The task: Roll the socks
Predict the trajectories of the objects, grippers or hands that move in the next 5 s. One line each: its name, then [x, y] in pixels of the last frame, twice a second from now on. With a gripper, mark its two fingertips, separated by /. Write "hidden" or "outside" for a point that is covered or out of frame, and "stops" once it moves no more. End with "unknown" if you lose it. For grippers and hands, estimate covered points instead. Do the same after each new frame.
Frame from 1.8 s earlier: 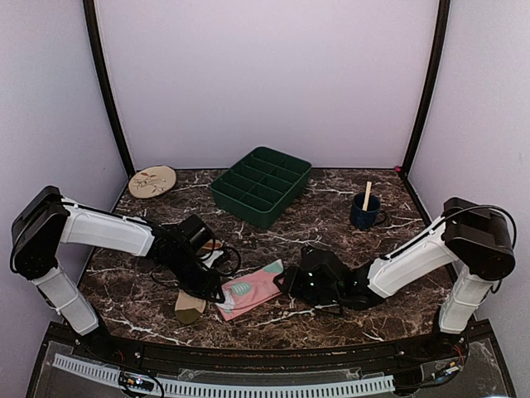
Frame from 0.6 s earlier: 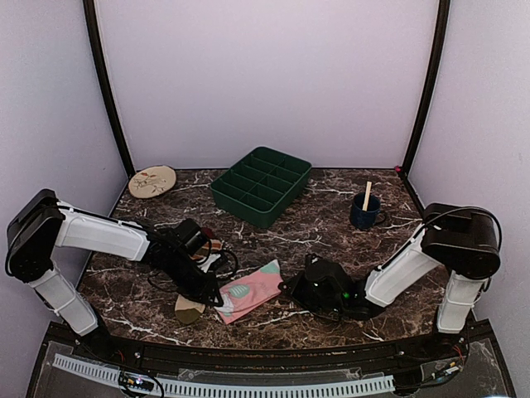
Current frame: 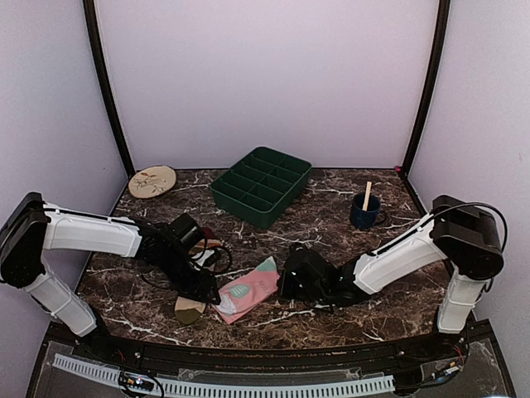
pink socks: [247, 292] [257, 291] [255, 292] [255, 292] [254, 294] [253, 296] [253, 297] [256, 300] [260, 294] [263, 287] [264, 282]
robot's left gripper: [206, 300]/[219, 302] [229, 257]/[241, 256] [253, 241]/[263, 237] [252, 249]/[263, 241] [252, 256]/[262, 245] [252, 259]/[261, 250] [255, 258]/[257, 256] [255, 264]/[255, 263] [258, 246]/[259, 245] [259, 253]/[259, 252] [264, 252]/[264, 252]
robot's right gripper: [279, 282]/[279, 283] [289, 275]/[289, 275] [282, 272]/[283, 272] [280, 271]/[281, 270] [276, 270]/[276, 270] [273, 271]/[274, 271] [273, 273]/[274, 272] [276, 274]/[277, 274] [283, 274]/[295, 267] [301, 253]/[317, 253] [294, 252]/[304, 266]

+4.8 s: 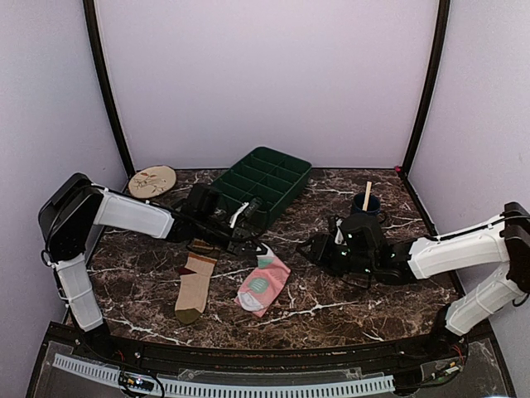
robot's left gripper: [264, 251]/[265, 251] [263, 251]/[264, 251] [263, 249]/[264, 250] [263, 248]/[264, 249] [263, 248]/[263, 249] [263, 249]/[263, 250] [262, 248]/[262, 248] [252, 242]/[259, 244] [256, 240]/[264, 239] [259, 254]/[263, 252] [261, 254]/[269, 249]
robot's right gripper: [297, 248]/[310, 257] [291, 252]/[295, 271] [280, 252]/[278, 271] [282, 250]/[279, 267] [284, 251]/[283, 267] [281, 251]/[280, 262] [280, 257]/[280, 258] [280, 257]/[280, 257] stops

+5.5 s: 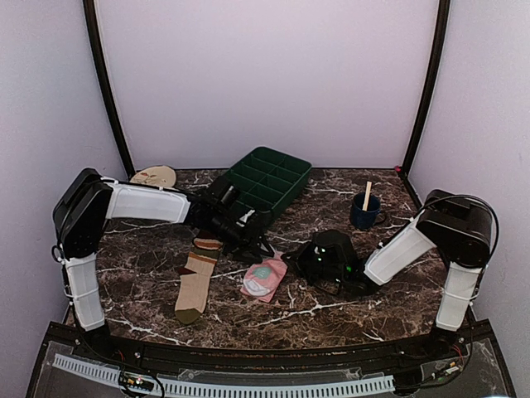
robot's left gripper: [262, 261]/[273, 255] [262, 258]/[276, 251] [266, 253]/[274, 249] [271, 252]/[272, 251] [269, 259]/[270, 258] stops
robot's right gripper: [284, 256]/[284, 257] [283, 256]/[284, 257] [283, 257]/[283, 257] [284, 259]/[284, 260] [285, 263]/[286, 264] [286, 258]/[294, 265] [295, 249]/[306, 258] [285, 252]/[295, 262] [284, 258]/[291, 264] [286, 262]/[289, 264] [287, 263]/[289, 264]

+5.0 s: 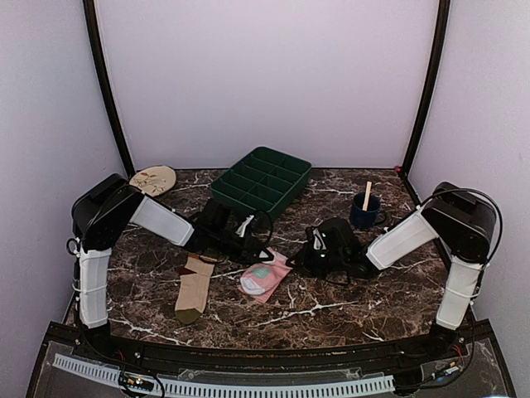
pink socks: [266, 275] [266, 276] [258, 280] [257, 280] [255, 282] stops
robot's left gripper: [267, 259]/[271, 258] [249, 259]/[257, 255] [253, 238]/[262, 231] [259, 259]/[270, 248] [260, 263]/[272, 251] [254, 269]/[268, 256] [255, 267]/[273, 250] [262, 262]/[268, 257] [259, 269]/[276, 254] [263, 268]/[273, 259] [265, 270]/[272, 264]
robot's right gripper: [288, 263]/[289, 264] [287, 261]/[288, 261] [277, 264]/[278, 263] [275, 261]/[277, 260] [272, 261]/[273, 261] [274, 265]/[275, 264] [269, 270]/[271, 269] [270, 273]/[271, 272] [269, 274]/[271, 274] stops

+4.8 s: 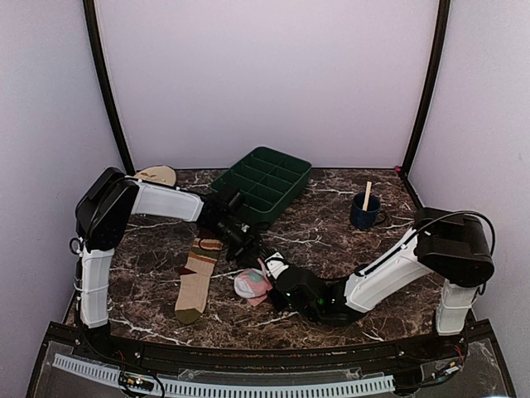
pink socks: [253, 284] [253, 285] [254, 285] [256, 285] [258, 285] [259, 285] [259, 285] [259, 284] [260, 285] [261, 290] [262, 297]
robot's left gripper: [264, 269]/[272, 261] [270, 269]/[272, 268] [270, 271]/[271, 270] [268, 271]/[269, 270] [265, 270]/[265, 269] [266, 270]/[267, 269] [267, 269]/[267, 268] [268, 269]/[268, 268] [269, 270]/[269, 269] [254, 275]/[260, 270] [247, 277]/[255, 271]
robot's right gripper: [268, 276]/[269, 275] [269, 279]/[270, 278] [268, 285]/[281, 278] [273, 271]/[289, 268] [280, 268]/[295, 273] [271, 270]/[285, 278] [270, 272]/[281, 279] [266, 272]/[278, 280] [274, 279]/[276, 280] [277, 280]/[279, 281] [275, 288]/[277, 287]

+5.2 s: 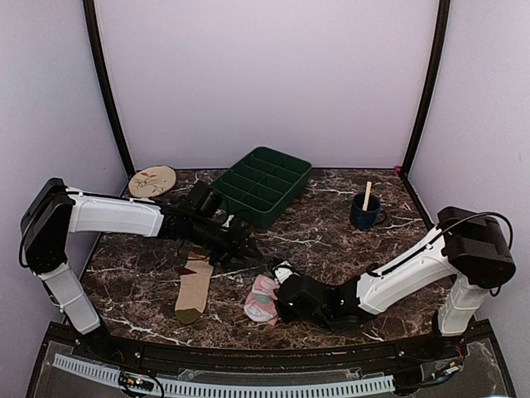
pink socks: [263, 300] [264, 304] [266, 304] [266, 303] [266, 305] [267, 307] [269, 308] [272, 304] [276, 294] [279, 288] [280, 286]
robot's left gripper: [250, 265]/[261, 256] [253, 274]/[265, 268] [260, 267]/[272, 261] [259, 281]/[272, 274] [259, 291]/[273, 284] [264, 296]/[268, 294] [268, 298]/[270, 297] [266, 297]/[268, 298] [266, 288]/[268, 289] [269, 284]/[270, 285] [270, 283]/[271, 284]
robot's right gripper: [276, 292]/[279, 290] [278, 296]/[280, 294] [279, 294]/[282, 292] [279, 293]/[281, 291] [279, 292]/[281, 290] [279, 294]/[281, 292] [282, 296]/[284, 294] [282, 298]/[288, 293] [285, 302]/[297, 294] [298, 281]/[314, 276] [298, 273]/[313, 277]

